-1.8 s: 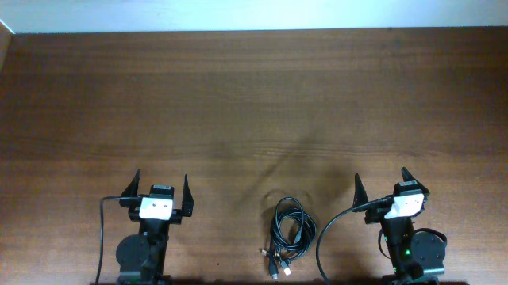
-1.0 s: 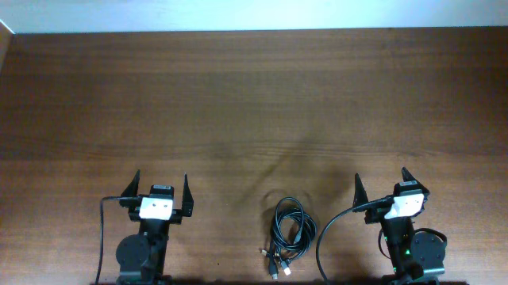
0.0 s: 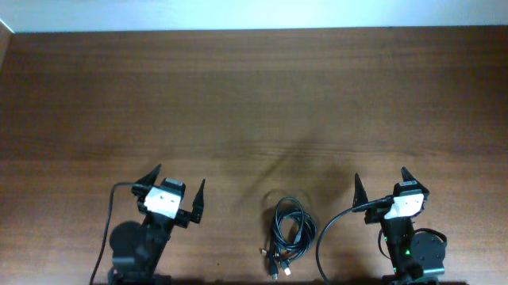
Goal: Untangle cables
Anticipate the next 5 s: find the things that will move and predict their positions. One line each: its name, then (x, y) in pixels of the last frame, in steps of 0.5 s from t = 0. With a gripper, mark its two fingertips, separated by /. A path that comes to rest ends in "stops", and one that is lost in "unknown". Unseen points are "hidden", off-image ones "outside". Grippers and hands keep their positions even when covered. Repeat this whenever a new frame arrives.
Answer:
tangled black cables: (290, 234) (290, 234) (290, 234) (290, 234) (296, 210) (302, 175) (310, 201) (307, 223) (307, 226) (314, 235) (321, 222)
robot's left gripper: (161, 166)/(202, 180) (218, 151)/(247, 174) (237, 201)/(274, 210) (254, 230)/(290, 239) (294, 203)/(296, 204) (283, 159)/(285, 161) (306, 181)/(307, 184) (313, 204)/(312, 207) (312, 206)/(311, 210) (320, 213)/(319, 217) (328, 203)/(327, 207)
robot's right gripper: (357, 174)/(400, 168) (357, 174)/(400, 168) (357, 174)/(400, 168) (357, 174)/(400, 168) (357, 174)/(400, 168) (357, 174)/(400, 168) (364, 227)/(407, 215) (336, 261)/(360, 225) (337, 260)/(362, 226) (335, 229)/(360, 198) (329, 243)/(348, 211)

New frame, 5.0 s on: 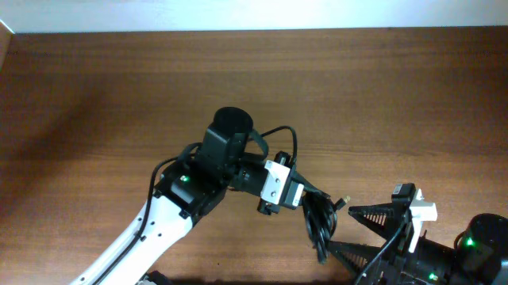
tangled black cables: (321, 222) (315, 215) (310, 208) (307, 205) (315, 211) (322, 211) (323, 206) (324, 201) (317, 199) (313, 200) (327, 209)
robot's left gripper: (328, 203)/(327, 207) (343, 200)/(342, 204) (330, 198)/(329, 202) (299, 188)/(299, 191) (313, 188)/(315, 205) (305, 194)/(309, 216) (292, 176)/(305, 209) (306, 186)/(308, 200) (286, 205)/(287, 207) (298, 191)/(298, 193) (314, 197)/(315, 199)
robot's right gripper: (329, 243)/(348, 211) (342, 211)/(364, 203) (352, 203)/(376, 205) (333, 208)/(351, 194) (338, 201)/(338, 201) (336, 188)/(336, 188) (333, 178)/(333, 178) (331, 178)/(331, 178) (331, 191)/(346, 177) (333, 213)/(346, 202) (351, 200)/(352, 200)

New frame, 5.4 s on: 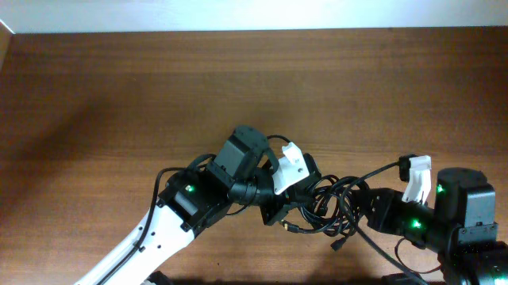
tangled black cables: (329, 207) (317, 196) (315, 195) (324, 203) (314, 198) (310, 216) (320, 219) (313, 215) (323, 213) (320, 200) (313, 193)
robot's left gripper: (312, 198)/(313, 200) (307, 199)/(308, 201) (275, 185)/(276, 187) (304, 207)/(305, 209) (296, 194)/(297, 196) (294, 213)/(295, 215) (302, 213)/(303, 214) (293, 214)/(293, 215) (300, 210)/(300, 211) (311, 229)/(311, 230) (303, 192)/(304, 193)
robot's right gripper: (357, 194)/(357, 194) (375, 189)/(375, 190) (363, 181)/(371, 186) (362, 181)/(392, 192) (342, 218)/(369, 206) (377, 214)/(409, 229) (345, 226)/(374, 217) (334, 237)/(358, 218) (334, 241)/(357, 225) (363, 225)/(396, 232) (337, 232)/(365, 217)

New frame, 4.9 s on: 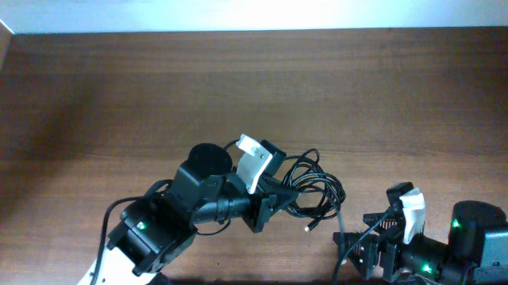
tangled black cables: (314, 189) (310, 204) (306, 218) (316, 206) (332, 186) (346, 168) (343, 167) (346, 162) (359, 187) (360, 183) (356, 182)
robot's left gripper: (295, 192)/(296, 193) (316, 227)/(316, 228) (290, 244)/(290, 245) (291, 222)/(291, 223) (316, 197)/(316, 198) (300, 169)/(326, 198) (319, 176)/(319, 176) (324, 173)/(324, 173) (295, 198)/(295, 198) (242, 155)/(242, 155) (257, 152)/(264, 177)
robot's right gripper: (335, 235)/(362, 218) (361, 225)/(395, 237) (376, 217)/(412, 234) (327, 259)/(342, 221) (331, 247)/(334, 234) (346, 190)/(346, 190) (338, 202)/(351, 182) (351, 187)/(386, 177) (383, 173)/(427, 180) (410, 177)/(426, 181) (383, 165)/(384, 165)

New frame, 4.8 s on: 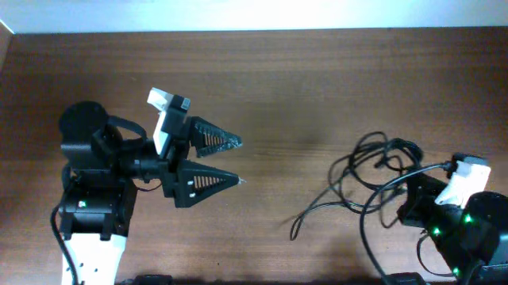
tangled black cables: (370, 178) (329, 188) (331, 183) (327, 194) (328, 192) (317, 187) (308, 185) (308, 182) (323, 180) (325, 187) (317, 186)
robot's left gripper: (240, 141)/(235, 178) (301, 173)/(322, 194) (311, 175)/(312, 175) (326, 187)/(327, 187) (342, 194)/(343, 194) (312, 190)/(312, 190) (312, 198)/(312, 199) (305, 170)/(305, 170) (339, 179)/(340, 179) (313, 172)/(314, 172) (303, 169)/(304, 169)
robot's right gripper: (412, 174)/(412, 174) (365, 168)/(365, 168) (352, 184)/(381, 175) (351, 184)/(367, 176) (353, 185)/(353, 185) (352, 169)/(352, 169) (345, 178)/(345, 178) (345, 191)/(370, 182) (358, 193)/(378, 194) (340, 193)/(358, 188) (350, 190)/(370, 188)

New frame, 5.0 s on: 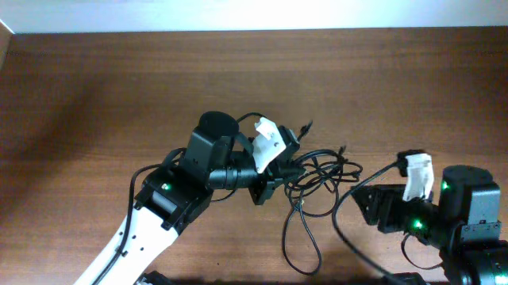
tangled black cables: (317, 186) (319, 186) (320, 188) (298, 186) (296, 179) (297, 171) (291, 159) (291, 178) (293, 191) (301, 186) (287, 165)
robot's left gripper: (303, 169)/(304, 169) (305, 173)/(305, 173) (307, 181)/(307, 181) (280, 176)/(280, 176) (282, 168)/(282, 168) (292, 162)/(292, 163) (261, 146)/(261, 146) (264, 167)/(264, 168) (276, 176)/(276, 176) (291, 157)/(291, 157) (279, 138)/(279, 138)
robot's right gripper: (350, 190)/(370, 188) (345, 185)/(364, 176) (352, 143)/(373, 133) (333, 167)/(348, 160) (336, 151)/(357, 146) (325, 192)/(344, 185) (376, 162)/(400, 179) (346, 174)/(372, 159) (332, 172)/(332, 172) (365, 158)/(366, 158) (356, 196)/(381, 192)

